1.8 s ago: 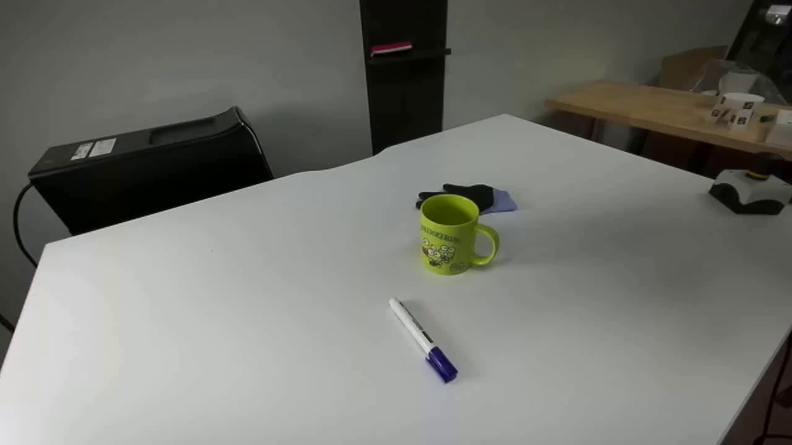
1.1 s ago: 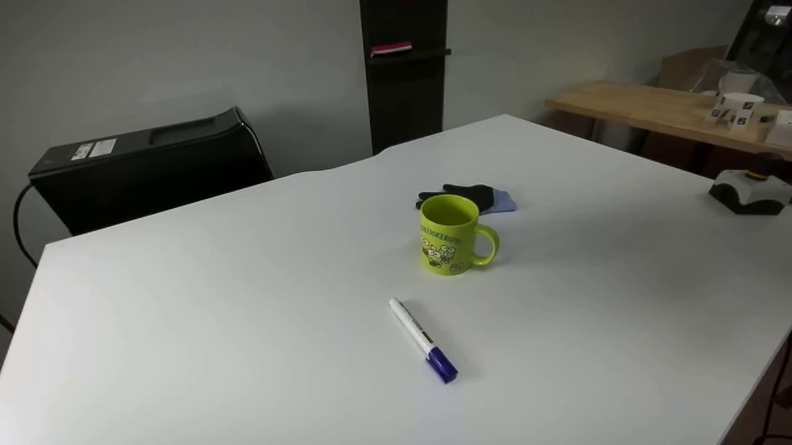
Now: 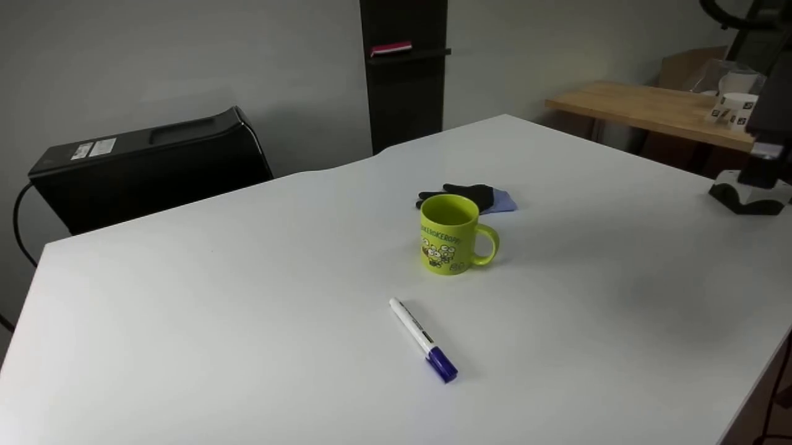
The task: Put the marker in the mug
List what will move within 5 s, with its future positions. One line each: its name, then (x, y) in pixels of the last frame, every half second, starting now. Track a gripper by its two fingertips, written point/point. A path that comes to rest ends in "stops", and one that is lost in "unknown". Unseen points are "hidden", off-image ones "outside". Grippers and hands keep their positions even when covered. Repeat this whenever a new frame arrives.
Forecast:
gripper: (789, 159)/(756, 182) (746, 220)/(705, 249) (670, 292)/(619, 331) (606, 339)/(547, 379) (581, 368)/(519, 407) (565, 376)/(503, 414) (564, 375)/(503, 414) (565, 366)/(506, 405) (552, 340)/(495, 373) (529, 334)/(473, 364) (514, 330)/(459, 359)

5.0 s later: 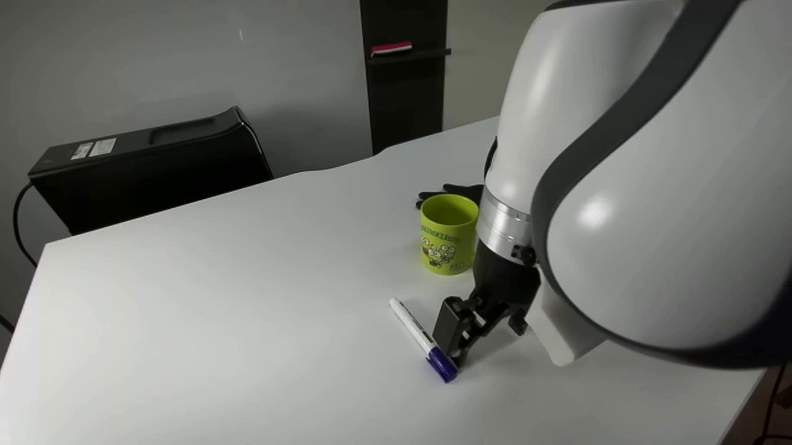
white marker with purple cap: (423, 340) (412, 341) (411, 341) (411, 340) (409, 336) (408, 335) (411, 335) (416, 334) (422, 329) (436, 307) (441, 277)
gripper: (514, 330)/(459, 359) (491, 328)/(436, 361) (474, 313)/(417, 346) (475, 318)/(418, 349) (476, 315)/(419, 342) (462, 324)/(402, 351) (451, 335)/(399, 359) (429, 338)/(407, 348) (430, 333)/(416, 340) (446, 314)/(431, 319) (450, 284)/(434, 288)

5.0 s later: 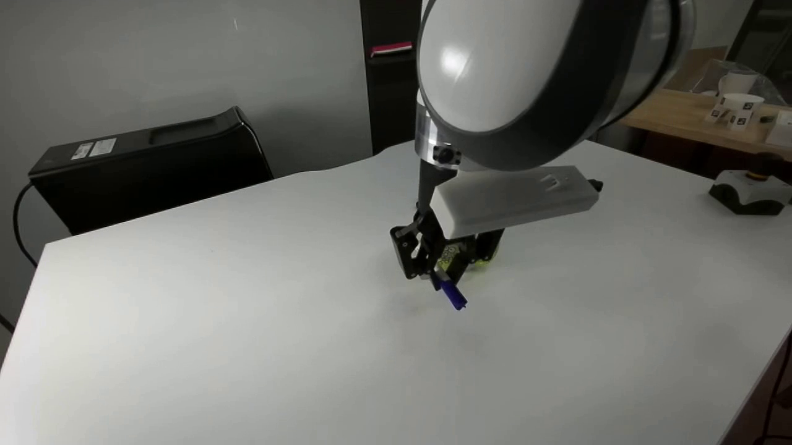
white marker with purple cap: (441, 277) (437, 257) (436, 237) (446, 216) (444, 203) (441, 191) (441, 186) (447, 204) (459, 215) (466, 217) (463, 225)
gripper: (450, 284)/(434, 288) (447, 279)/(431, 283) (445, 243)/(428, 245) (458, 227)/(441, 227) (470, 206)/(454, 203) (443, 194)/(427, 188) (448, 202)/(432, 194) (453, 222)/(438, 213) (465, 233)/(450, 224) (476, 232)/(462, 224) (468, 235)/(453, 227)

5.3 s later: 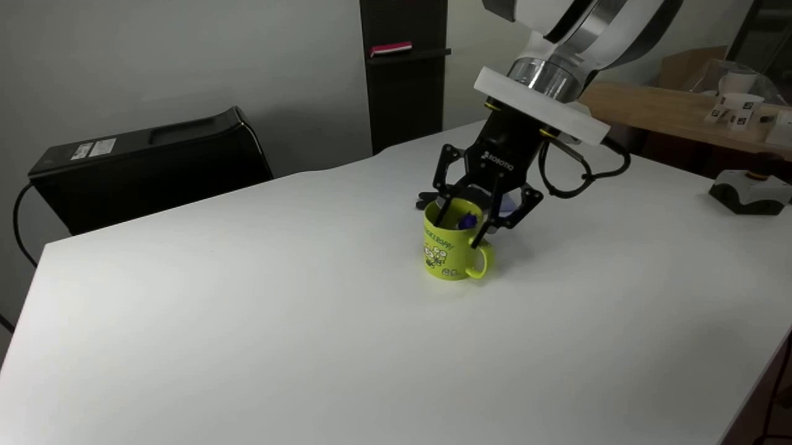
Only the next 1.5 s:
gripper: (474, 248)/(440, 230) (486, 252)/(425, 231) (470, 206)/(404, 196) (482, 198)/(414, 206)

